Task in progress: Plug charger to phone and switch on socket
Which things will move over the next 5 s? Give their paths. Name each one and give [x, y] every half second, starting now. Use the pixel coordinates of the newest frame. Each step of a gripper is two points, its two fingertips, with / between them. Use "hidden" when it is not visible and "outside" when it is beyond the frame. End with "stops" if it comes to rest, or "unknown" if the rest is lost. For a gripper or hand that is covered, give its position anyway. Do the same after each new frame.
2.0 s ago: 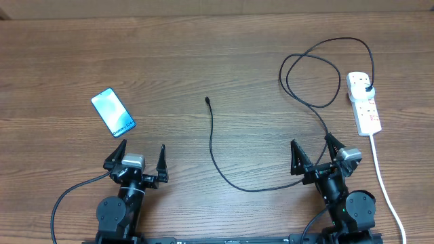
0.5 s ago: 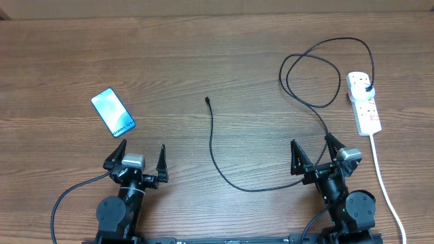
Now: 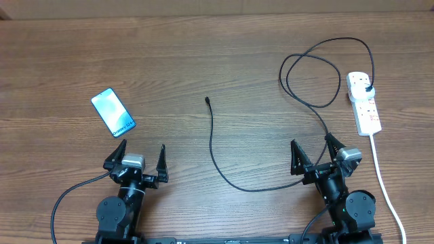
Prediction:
robot's left gripper: [126, 141]/[162, 146] [126, 141]/[162, 146] [126, 141]/[162, 145] [124, 109]/[161, 114] [137, 82]/[172, 86] [132, 96]/[164, 87] [104, 123]/[131, 106] [104, 124]/[130, 108] [104, 123]/[128, 106] [102, 125]/[123, 109] [104, 124]/[123, 110]

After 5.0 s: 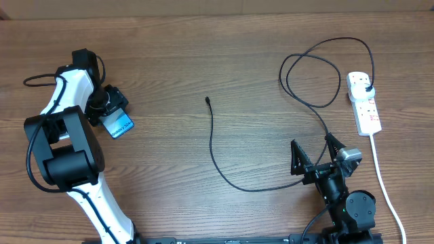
Galaxy smartphone with blue screen: [111, 114] [131, 115] [153, 106] [163, 96] [185, 96] [195, 93] [204, 90] [213, 86] [215, 83] stops
robot's left gripper: [104, 124]/[123, 110] [124, 123]/[144, 112] [143, 111]/[164, 103] [155, 99]/[176, 89] [178, 101]/[196, 86] [191, 103]/[206, 83] [204, 101]/[215, 78] [210, 96]/[218, 71] stops

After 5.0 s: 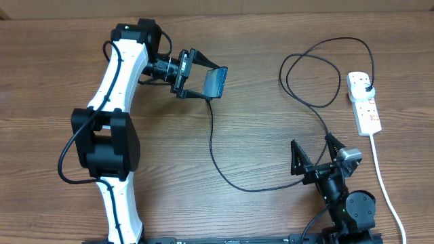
Galaxy smartphone with blue screen: [215, 83] [214, 85] [213, 86] [211, 89] [211, 99] [214, 109] [219, 112] [226, 116] stops
robot's left gripper: [212, 95]/[218, 69] [210, 97]/[217, 71] [209, 98]/[216, 73] [208, 98]/[216, 73] [205, 112]/[218, 91] [207, 118]/[221, 99] [216, 121]/[230, 102] [225, 126]/[240, 107] [225, 126]/[240, 107] [225, 125]/[240, 107] [224, 128]/[243, 104]
robot's right gripper: [295, 141]/[327, 135] [295, 141]/[327, 135] [283, 147]/[308, 140] [282, 128]/[310, 123] [262, 116]/[286, 118] [237, 118]/[253, 124] [230, 115]/[244, 123] [234, 117]/[243, 123] [233, 118]/[239, 122] [235, 119]/[236, 120] [236, 120]/[236, 120]

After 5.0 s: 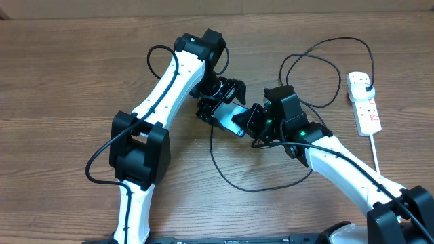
Galaxy smartphone with blue screen: [229, 117] [243, 93] [259, 64] [266, 50] [266, 46] [264, 46] [239, 62] [170, 77] [158, 73] [151, 68] [152, 69]
robot's left gripper: [224, 128]/[243, 104] [233, 99]/[255, 75] [255, 63]/[264, 46] [261, 51]/[266, 41] [266, 38]/[267, 37] [266, 37]/[267, 37] [240, 55]/[240, 55] [167, 72]/[167, 72] [162, 60]/[162, 60] [153, 58]/[153, 58] [153, 58]/[153, 58]
robot's right gripper: [236, 120]/[236, 120] [253, 104]/[253, 104] [271, 61]/[271, 61] [264, 58]/[264, 58] [265, 53]/[265, 53] [266, 50]/[263, 56] [260, 57]/[263, 81] [248, 104]/[267, 115] [236, 92]/[255, 95] [210, 101]/[223, 104] [203, 107]/[212, 109]

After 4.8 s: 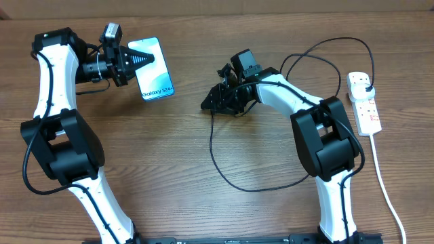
Galaxy smartphone with blue screen: [151, 68] [153, 71] [156, 73] [168, 79] [184, 81] [193, 68] [194, 61] [196, 53] stops
black charger cable: [300, 107] [300, 108] [300, 108] [305, 100] [304, 110] [296, 109] [293, 107] [290, 106] stops
robot's left gripper: [153, 58]/[153, 58] [153, 58]/[153, 58] [158, 60]/[157, 60] [172, 69]/[172, 68] [189, 70]/[189, 70] [196, 57]/[196, 56] [196, 48]/[195, 48] [199, 42]/[199, 42] stops
robot's right gripper: [204, 106]/[213, 109] [204, 104]/[211, 106] [208, 105]/[208, 105] [243, 73]/[243, 73] [240, 114]/[240, 114] [209, 114]/[209, 114] [199, 108]/[199, 108] [198, 104]/[198, 104] [202, 97]/[202, 97] [206, 92]/[206, 92] [201, 94]/[201, 94]

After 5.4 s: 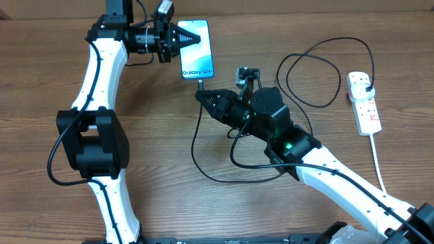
Galaxy smartphone with blue screen: [196, 49] [202, 52] [202, 49] [201, 46] [201, 44] [201, 44] [201, 43] [201, 44] [205, 45] stops
robot's left gripper: [199, 39]/[199, 39] [205, 41]/[205, 41] [205, 40]/[205, 39] [204, 37]/[204, 37] [204, 34]/[204, 34] [204, 34]/[204, 33] [204, 33]/[204, 33] [204, 33]/[204, 33] [208, 34]/[208, 34] stops
robot's right gripper: [199, 95]/[199, 95] [199, 95]/[199, 95] [199, 93]/[199, 93] [200, 91]/[200, 91] [201, 90]/[201, 90] [201, 89]/[201, 89] [199, 88]/[199, 88] [205, 89]/[205, 89] stops

